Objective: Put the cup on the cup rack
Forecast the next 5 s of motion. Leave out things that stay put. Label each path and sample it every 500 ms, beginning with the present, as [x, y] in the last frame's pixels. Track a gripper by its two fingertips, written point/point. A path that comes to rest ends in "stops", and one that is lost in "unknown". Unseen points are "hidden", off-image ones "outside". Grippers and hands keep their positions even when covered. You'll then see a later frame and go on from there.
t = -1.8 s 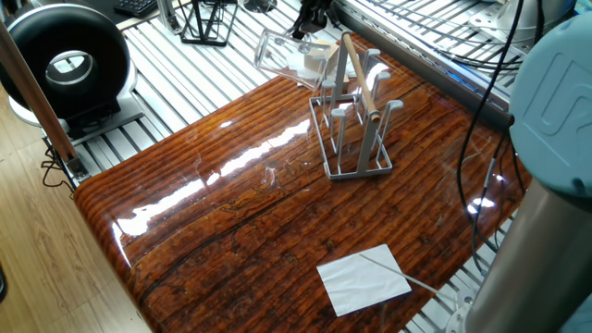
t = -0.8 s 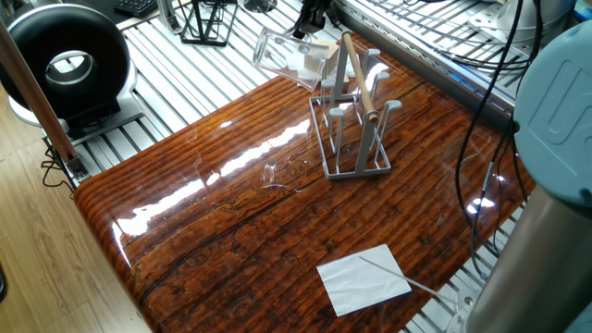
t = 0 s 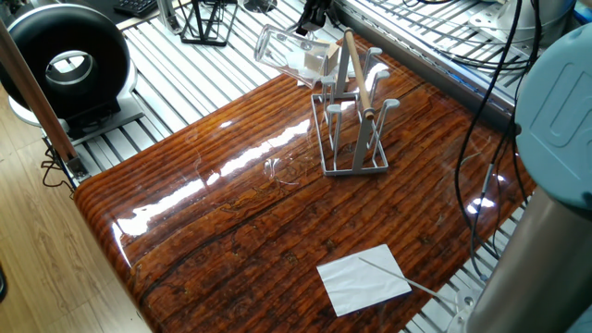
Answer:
clear glass cup: [292, 55] [292, 55] [292, 56] [290, 56] [288, 57] [285, 57] stops
gripper: [300, 31]/[300, 31] [300, 31]/[300, 31] [300, 33]/[301, 32] [300, 33]/[300, 33] [294, 36]/[294, 36] [293, 35]/[294, 34] [291, 37]/[291, 37] [288, 38]/[288, 38] [291, 34]/[292, 34] stops

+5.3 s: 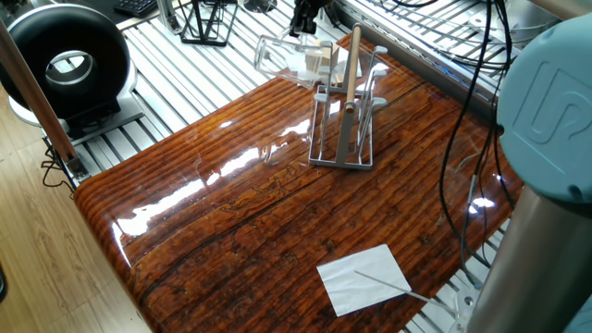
clear glass cup: [289, 59] [287, 56] [288, 55] [289, 54] [293, 53] [297, 53] [297, 52] [299, 49] [302, 46] stops
gripper: [292, 33]/[292, 33] [293, 31]/[293, 31] [295, 32]/[295, 32] [297, 33]/[297, 32] [302, 34]/[302, 33] [310, 34]/[310, 34] [309, 33]/[309, 33] [316, 22]/[316, 21] [314, 21]/[314, 20] [315, 24]/[315, 23] [315, 27]/[315, 26]

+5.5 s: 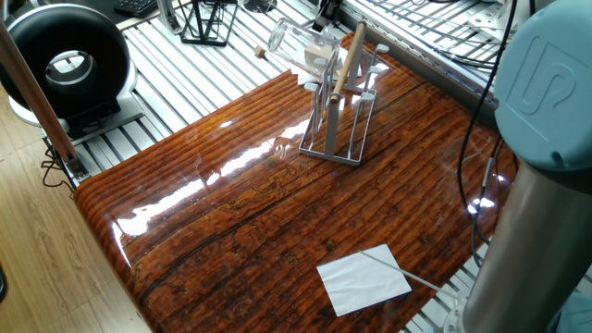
clear glass cup: [303, 46] [299, 43] [298, 42] [293, 38] [288, 34] [289, 28] [288, 21] [288, 14] [295, 15] [303, 19] [307, 19]
gripper: [316, 28]/[316, 28] [312, 28]/[312, 27] [311, 26]/[311, 25] [306, 23]/[306, 23] [300, 15]/[300, 14] [299, 7]/[300, 7] [297, 2]/[298, 2] outside outside [308, 1]/[308, 1] [310, 2]/[310, 2]

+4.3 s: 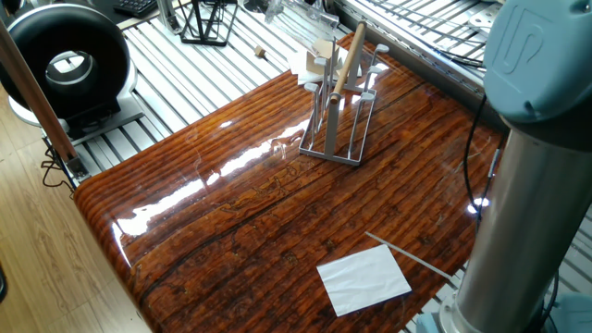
clear glass cup: [302, 19] [305, 19] [307, 19] [307, 19] [307, 19] [307, 19] [308, 21] [309, 24] [309, 26] stops

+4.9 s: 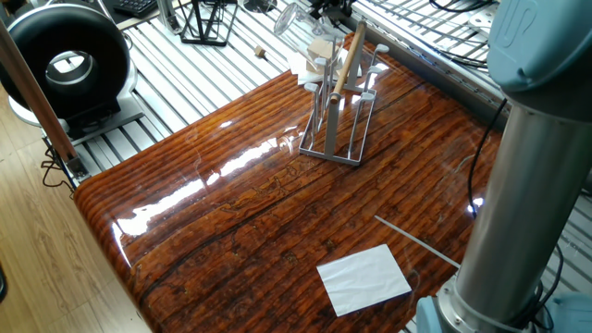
gripper: [305, 11]/[305, 11] [305, 12]/[305, 11] [305, 11]/[305, 11] [310, 16]/[310, 16] [313, 19]/[313, 19] [317, 21]/[317, 21] [314, 16]/[314, 15] [310, 11]/[310, 11] [311, 14]/[311, 13] [312, 17]/[312, 17] [312, 20]/[312, 20]

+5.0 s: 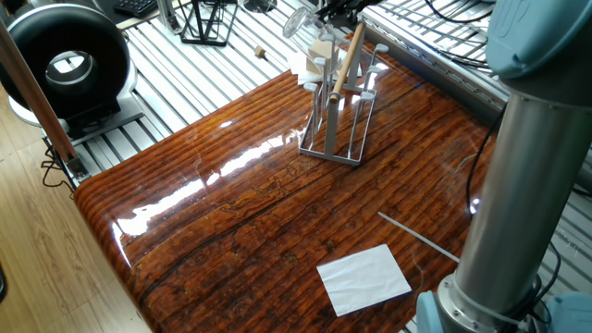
gripper: [312, 19]/[312, 19] [312, 22]/[312, 22] [312, 24]/[312, 23] [311, 25]/[311, 25] [309, 27]/[309, 27] [307, 28]/[307, 28] [305, 29]/[305, 29] [303, 30]/[303, 30] [301, 30]/[301, 30] stops

